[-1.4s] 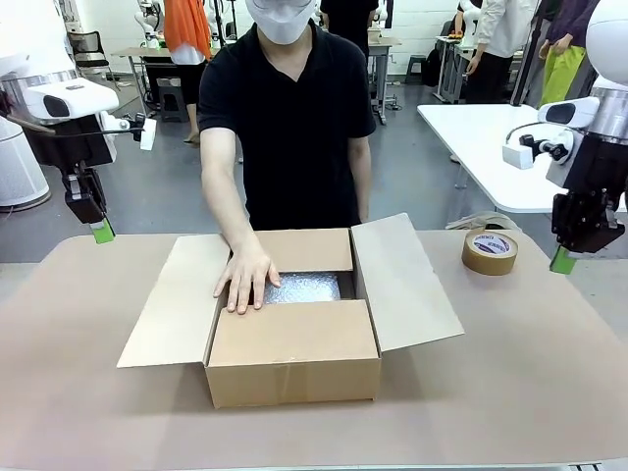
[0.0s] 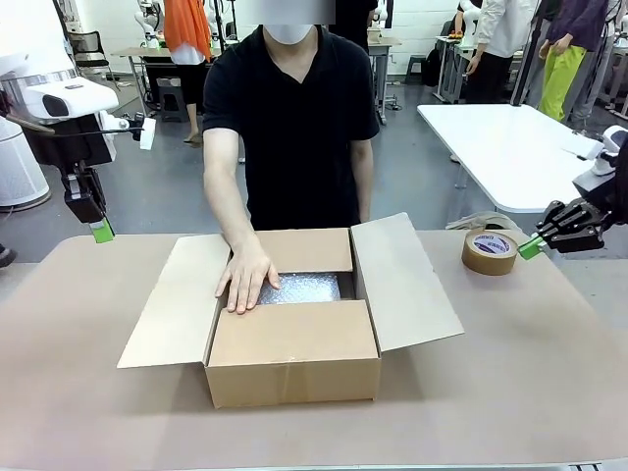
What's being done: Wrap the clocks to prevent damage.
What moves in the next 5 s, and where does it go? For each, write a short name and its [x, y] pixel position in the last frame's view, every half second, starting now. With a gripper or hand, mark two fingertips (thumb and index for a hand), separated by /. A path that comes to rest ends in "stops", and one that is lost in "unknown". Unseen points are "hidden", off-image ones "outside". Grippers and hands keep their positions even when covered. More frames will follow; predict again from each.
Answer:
brown cardboard box: [292, 311] [292, 311] [292, 311] [292, 311] [291, 310] [287, 307] [277, 311] [271, 318] stops
hand on the left: [280, 287]/[250, 308] [279, 287]/[250, 308] [279, 287]/[250, 309] [279, 287]/[250, 309] [279, 287]/[250, 309] [279, 287]/[250, 309] [279, 287]/[250, 309] [279, 287]/[250, 309] [279, 288]/[250, 309] [277, 250]/[258, 270] [267, 193]/[264, 207]
robot's right gripper: [521, 257]/[521, 257] [486, 283]/[486, 283] [448, 287]/[448, 288] [430, 276]/[430, 276] [407, 269]/[407, 269] [387, 264]/[388, 265] [365, 273]/[366, 273] [350, 275]/[350, 275] [344, 271]/[344, 271] stops

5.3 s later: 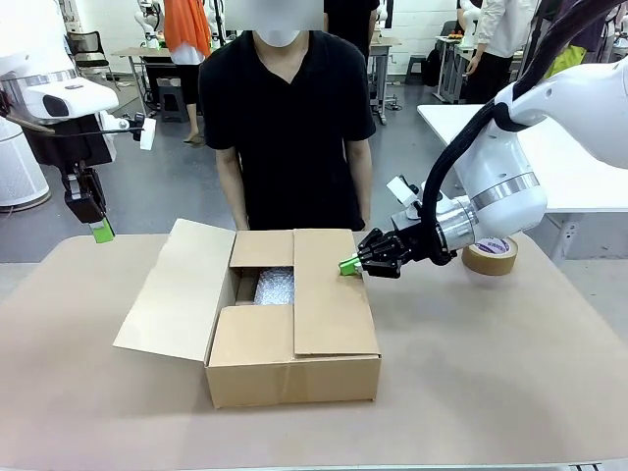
brown cardboard box: [269, 316] [269, 316] [269, 316] [269, 316] [269, 316] [269, 316] [269, 316] [269, 316] [269, 315] [274, 312] [287, 315]
robot's left gripper: [106, 240]/[106, 240] [106, 240]/[106, 240] [93, 212]/[93, 212] [61, 246]/[61, 246] [78, 277]/[78, 277] [78, 280]/[79, 279] [120, 301]/[120, 301] [163, 301]/[163, 301] [186, 286]/[186, 286] [204, 272]/[205, 272] [231, 280]/[231, 280]

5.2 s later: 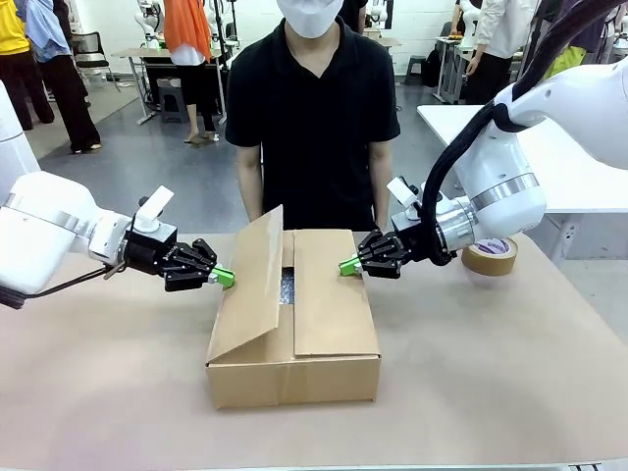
roll of brown packing tape: [490, 252] [490, 252] [489, 252] [489, 252] [336, 177] [317, 177] [303, 181] [297, 186] [288, 187] [287, 199] [287, 239]
hand on the left: outside outside outside [271, 234]/[265, 244] [308, 185]/[308, 197] [316, 159]/[319, 170] [303, 160]/[302, 168] [295, 160]/[293, 165] [292, 172]/[289, 176] [281, 249]/[280, 257] [289, 327]/[287, 337]
hand on the right: outside [366, 219]/[376, 223] [414, 230]/[427, 233] [466, 231]/[483, 236] [385, 173]/[389, 190] [321, 151]/[322, 171] [300, 152]/[306, 168] [294, 155]/[301, 167] [289, 157]/[289, 167] [286, 171]/[267, 178] [286, 224]/[263, 224]

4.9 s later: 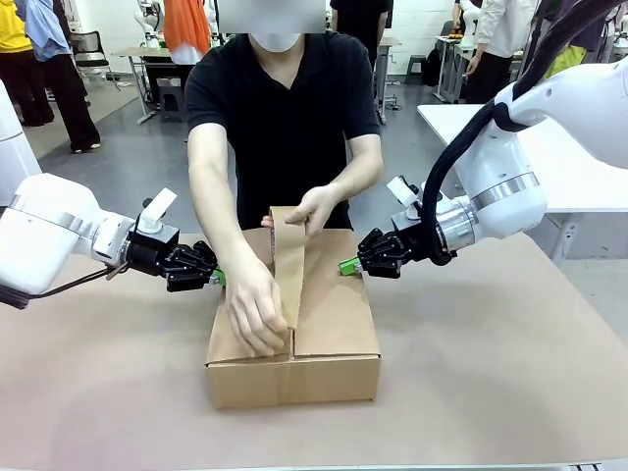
roll of brown packing tape: [287, 237] [286, 246] [287, 250] [286, 252] [284, 246] [288, 230] [289, 221] [286, 209] [285, 203] [292, 214] [292, 226]
hand on the left: [287, 322]/[285, 331] [297, 348]/[297, 361] [304, 361]/[302, 374] [310, 354]/[302, 377] [323, 336]/[304, 376] stops
hand on the right: [286, 220]/[263, 221] [286, 239]/[262, 235] [291, 249]/[265, 239] [286, 240]/[273, 237] [279, 213]/[282, 228] [284, 201]/[270, 217] [281, 193]/[268, 212] [278, 183]/[263, 197] [281, 182]/[266, 183] [291, 201]/[273, 198] [294, 216]/[275, 212]

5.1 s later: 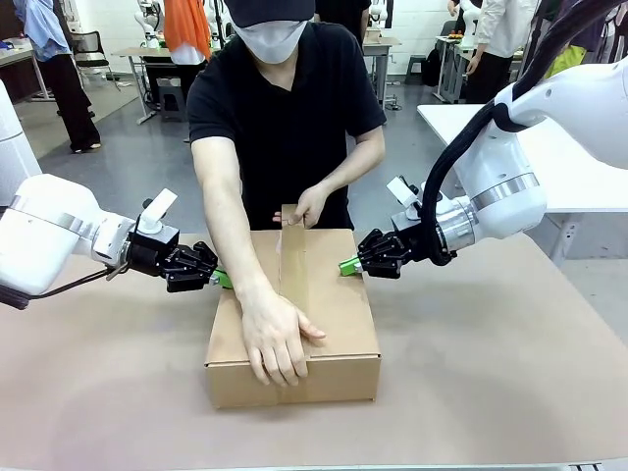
brown cardboard box: [293, 320] [293, 320] [293, 320] [293, 320] [293, 320] [293, 320] [293, 320] [293, 320] [293, 320] [293, 314] [295, 259]
roll of brown packing tape: [292, 229] [293, 234] [305, 226] [357, 220] [451, 242] [492, 257] stops
hand on the left: [325, 336]/[305, 375] [326, 295]/[311, 330] [309, 246]/[308, 266] [294, 234]/[304, 244] [282, 216]/[283, 225] [265, 219]/[260, 229] [248, 236]/[243, 248] [241, 224]/[235, 233] [241, 224]/[228, 252] [245, 223]/[228, 260] [253, 185]/[236, 213]
hand on the right: [294, 219]/[275, 215] [295, 224]/[276, 220] [299, 212]/[295, 215] [342, 207]/[352, 216] [404, 209]/[412, 218] [395, 219]/[402, 229] [366, 233]/[371, 242] [361, 218]/[369, 227] [356, 221]/[370, 252] [350, 222]/[367, 260] [344, 188]/[361, 213]
robot's left gripper: [235, 283]/[235, 283] [235, 283]/[235, 283] [235, 283]/[235, 283] [235, 283]/[235, 283] [235, 283]/[235, 283] [235, 283]/[235, 283] [224, 265]/[224, 265] [172, 218]/[172, 218] [140, 194]/[140, 194] [145, 199]/[145, 199] [145, 199]/[145, 199]
robot's right gripper: [340, 270]/[341, 270] [341, 270]/[341, 270] [340, 270]/[341, 270] [340, 270]/[340, 270] [340, 270]/[340, 270] [340, 270]/[341, 270] [347, 257]/[347, 257] [399, 207]/[399, 208] [433, 179]/[433, 179] [433, 174]/[433, 174] [433, 174]/[433, 174]

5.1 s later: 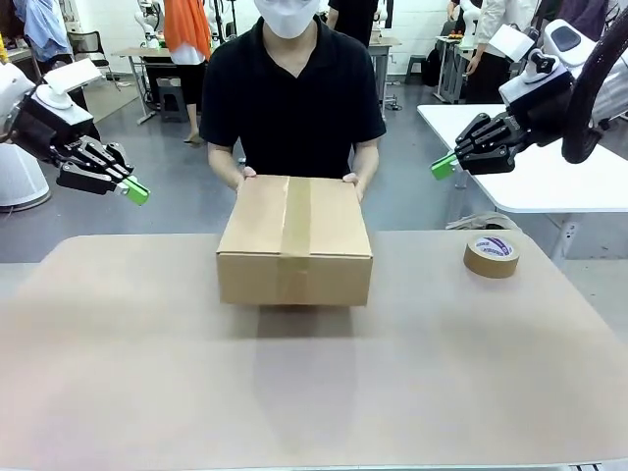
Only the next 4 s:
brown cardboard box: [295, 242] [371, 200] [432, 161] [478, 144] [518, 143] [535, 147] [543, 150] stops
hand on the left: [255, 174]/[237, 200] [306, 154]/[305, 180] [363, 134]/[378, 158] [421, 128]/[441, 147] [468, 130]/[487, 147] [488, 143]/[507, 157] [506, 148]/[528, 162] [512, 147]/[535, 161] [515, 146]/[538, 161]
hand on the right: [343, 179]/[359, 201] [367, 153]/[384, 156] [391, 129]/[406, 122] [418, 115]/[430, 114] [450, 110]/[461, 114] [473, 115]/[483, 121] [489, 122]/[498, 127] [491, 124]/[499, 130] [491, 125]/[496, 132]
robot's left gripper: [145, 199]/[145, 199] [124, 199]/[149, 179] [116, 192]/[145, 169] [114, 193]/[144, 169] [113, 192]/[142, 168] [112, 191]/[142, 168] [82, 185]/[106, 155] [54, 212]/[78, 189] [57, 216]/[79, 196]
robot's right gripper: [433, 174]/[433, 174] [439, 163]/[444, 180] [447, 163]/[456, 191] [447, 168]/[460, 199] [453, 167]/[462, 197] [449, 171]/[461, 201] [467, 152]/[477, 182] [479, 189]/[493, 223] [478, 192]/[492, 225]

